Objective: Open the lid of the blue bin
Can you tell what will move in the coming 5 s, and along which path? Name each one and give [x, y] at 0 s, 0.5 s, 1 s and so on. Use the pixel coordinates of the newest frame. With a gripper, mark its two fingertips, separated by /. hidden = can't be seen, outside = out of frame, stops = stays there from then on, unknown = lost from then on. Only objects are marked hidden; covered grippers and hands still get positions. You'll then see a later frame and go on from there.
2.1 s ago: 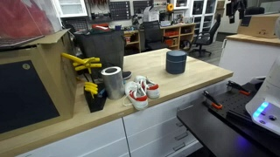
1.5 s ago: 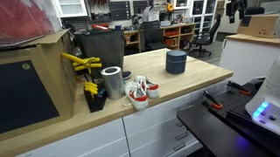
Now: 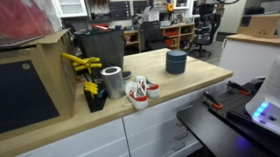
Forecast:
gripper: [212, 31]/[201, 34] [200, 33]/[189, 36] [193, 39]/[182, 42] [184, 46]/[180, 48] [179, 47]/[178, 47] [178, 49]/[178, 49] [178, 53]/[178, 53] stops

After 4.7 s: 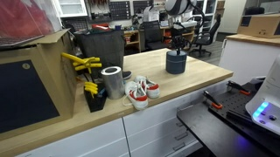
blue bin lid: [176, 53] [176, 52] [175, 49] [173, 46] stops
gripper: [178, 54]/[178, 54] [178, 50]/[178, 50] [177, 37]/[177, 37] [175, 32]/[175, 32] [175, 28]/[175, 28] [188, 19]/[187, 19] [202, 10]/[196, 10] [206, 7]/[196, 7] [206, 7]/[196, 7] [207, 9]/[197, 10] [207, 9]/[197, 9]

